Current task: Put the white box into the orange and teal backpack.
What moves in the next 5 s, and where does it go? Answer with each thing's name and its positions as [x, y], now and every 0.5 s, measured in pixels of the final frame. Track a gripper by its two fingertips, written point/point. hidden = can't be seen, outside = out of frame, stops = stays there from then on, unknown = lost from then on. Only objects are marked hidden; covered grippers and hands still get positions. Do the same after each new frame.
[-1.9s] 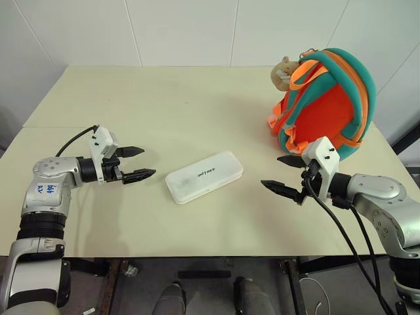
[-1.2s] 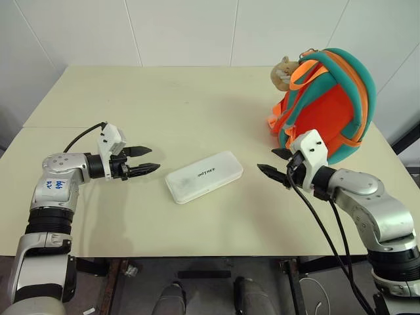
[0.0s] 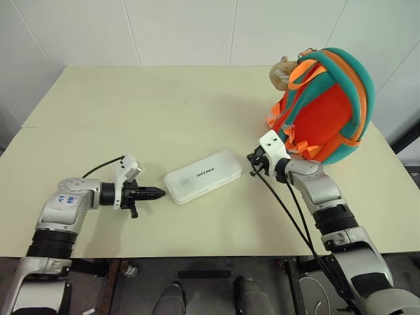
white plastic box: [204, 177] [203, 177] [201, 179] [200, 180] [199, 180] [198, 180] [199, 182] [205, 191] [210, 202] [214, 206] [214, 206]
left gripper: [165, 192]/[166, 194] [171, 195]/[172, 197] [156, 193]/[157, 195] [153, 188]/[154, 189] [155, 189]/[157, 191] [158, 190]/[159, 192] [161, 190]/[162, 192] [164, 193]/[165, 194] [168, 198]/[169, 199] [171, 205]/[171, 207] [169, 182]/[172, 184]
right gripper: [249, 156]/[247, 157] [238, 161]/[237, 163] [240, 169]/[239, 170] [240, 171]/[239, 173] [238, 170]/[237, 171] [236, 169]/[235, 170] [238, 171]/[237, 173] [246, 188]/[245, 190] [253, 204]/[253, 206] [257, 207]/[257, 209] [271, 194]/[266, 204]

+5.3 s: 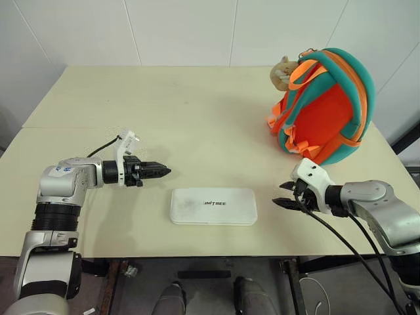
white plastic box: [214, 206] [214, 206] [214, 206] [214, 206] [214, 205] [216, 204] [218, 201] [216, 187] [214, 173] [200, 156] [176, 136]
orange and teal backpack: [324, 108] [324, 108] [324, 108] [324, 108] [324, 108] [324, 108] [324, 107] [324, 105] [324, 103] [310, 108] [279, 125]
beige plush keychain: [285, 75] [285, 75] [285, 75] [285, 75] [285, 75] [285, 75] [285, 74] [285, 72] [285, 70] [269, 82] [230, 114]
left gripper: [167, 168]/[172, 171] [164, 187]/[172, 183] [163, 201]/[172, 190] [174, 202]/[183, 190] [182, 201]/[190, 192] [185, 200]/[191, 195] [185, 198]/[191, 194] [183, 185]/[188, 181] [181, 172]/[186, 167] [169, 158]/[173, 152] [149, 140]/[153, 134]
right gripper: [279, 186]/[272, 200] [280, 181]/[268, 202] [278, 180]/[265, 202] [271, 181]/[259, 203] [267, 182]/[255, 204] [271, 178]/[257, 199] [279, 162]/[263, 180] [282, 132]/[269, 146] [286, 102]/[276, 113] [274, 106]/[270, 110] [247, 140]/[244, 143]

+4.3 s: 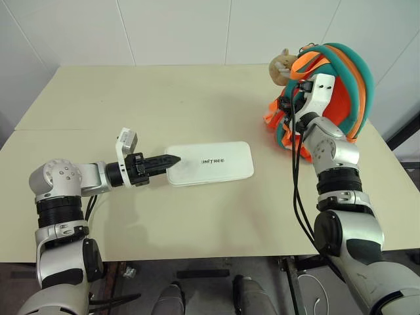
white plastic box: [209, 163] [186, 144] [162, 124] [158, 114] [151, 94] [144, 77] [154, 83] [149, 79] [155, 108] [173, 140] [200, 140]
orange and teal backpack: [323, 102] [292, 118] [261, 135] [258, 146] stops
beige plush keychain: [284, 69] [246, 101] [207, 133] [201, 150] [204, 151] [208, 150] [210, 151] [211, 152] [212, 154] [210, 157] [205, 156]
left gripper: [177, 165]/[181, 159] [157, 147]/[161, 141] [137, 130]/[141, 123] [131, 120]/[134, 113] [116, 109]/[119, 102] [100, 100]/[103, 93] [107, 101]/[110, 96] [101, 96]/[103, 92] [110, 116]/[112, 116] [131, 129]/[136, 140] [171, 118]/[170, 133]
right gripper: [285, 93]/[280, 97] [258, 126]/[254, 130] [231, 160]/[228, 163] [235, 177]/[233, 181] [243, 178]/[241, 181] stops

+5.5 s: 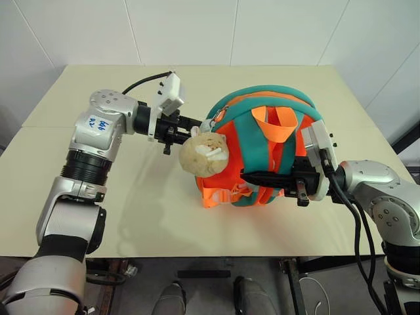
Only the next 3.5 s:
beige plush keychain: [204, 154] [203, 150] [210, 153] [207, 151] [211, 151] [193, 137] [180, 154] [184, 172]
left gripper: [211, 127]/[207, 144] [224, 129]/[220, 152] [182, 136]/[182, 165] [195, 135]/[199, 167] [206, 142]/[211, 159] [187, 129]/[191, 141] [178, 146]/[179, 157] [186, 164]/[184, 174]

